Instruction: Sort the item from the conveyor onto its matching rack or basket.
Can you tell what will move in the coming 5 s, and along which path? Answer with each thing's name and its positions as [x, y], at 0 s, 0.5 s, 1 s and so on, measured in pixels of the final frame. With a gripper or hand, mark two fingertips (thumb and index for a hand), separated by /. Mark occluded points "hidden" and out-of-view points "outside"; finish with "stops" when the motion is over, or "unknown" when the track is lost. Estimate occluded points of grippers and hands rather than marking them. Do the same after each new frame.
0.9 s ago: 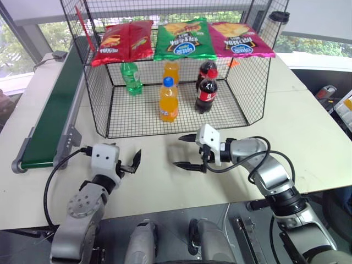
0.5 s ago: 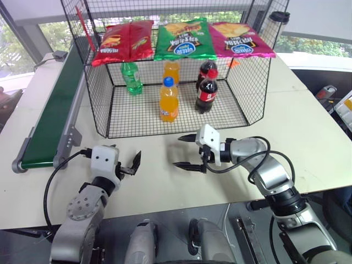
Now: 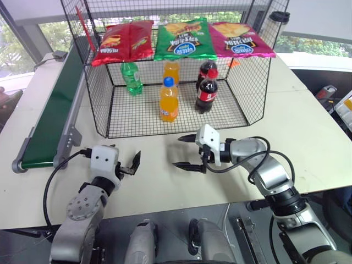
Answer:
green soda bottle with yellow cap: hidden hidden [26, 42] [67, 39] [64, 49] [56, 64] [45, 85] [35, 111] [20, 135] [24, 134] [86, 119]
left gripper: [114, 145]/[140, 150] [114, 145]/[140, 150] [114, 145]/[140, 150] [114, 144]/[140, 149] [109, 142]/[137, 148] [90, 142]/[120, 145] [35, 139]/[70, 134] [21, 146]/[57, 141] [14, 142]/[52, 135] [21, 142]/[48, 136] [80, 129]/[108, 128]
right gripper: [177, 139]/[172, 164] [177, 139]/[172, 164] [177, 140]/[172, 164] [177, 140]/[172, 164] [176, 141]/[171, 166] [170, 137]/[166, 165] [165, 134]/[162, 163] [165, 133]/[162, 163] [165, 133]/[162, 162] [164, 131]/[160, 161] [166, 130]/[161, 160]
human hand: [3, 89]/[21, 92] [13, 58]/[30, 66] [23, 28]/[39, 40] [64, 21]/[76, 35] [16, 76]/[25, 87] [3, 90]/[10, 100] stops

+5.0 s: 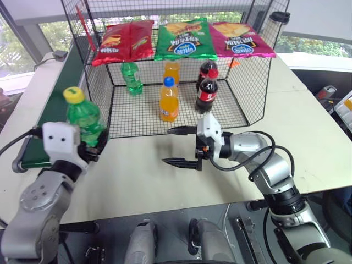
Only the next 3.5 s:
green soda bottle with yellow cap: [86, 119] [106, 111] [125, 106] [129, 105] [128, 103] [128, 105] [128, 108] [128, 108]
left gripper: [80, 129]/[108, 128] [100, 118]/[122, 118] [119, 113]/[138, 113] [123, 111]/[141, 111] [122, 109]/[141, 109] [116, 109]/[142, 108] [111, 112]/[138, 111] [109, 124]/[136, 125]
right gripper: [166, 130]/[161, 160] [177, 134]/[170, 158] [180, 132]/[172, 155] [178, 130]/[169, 153] stops

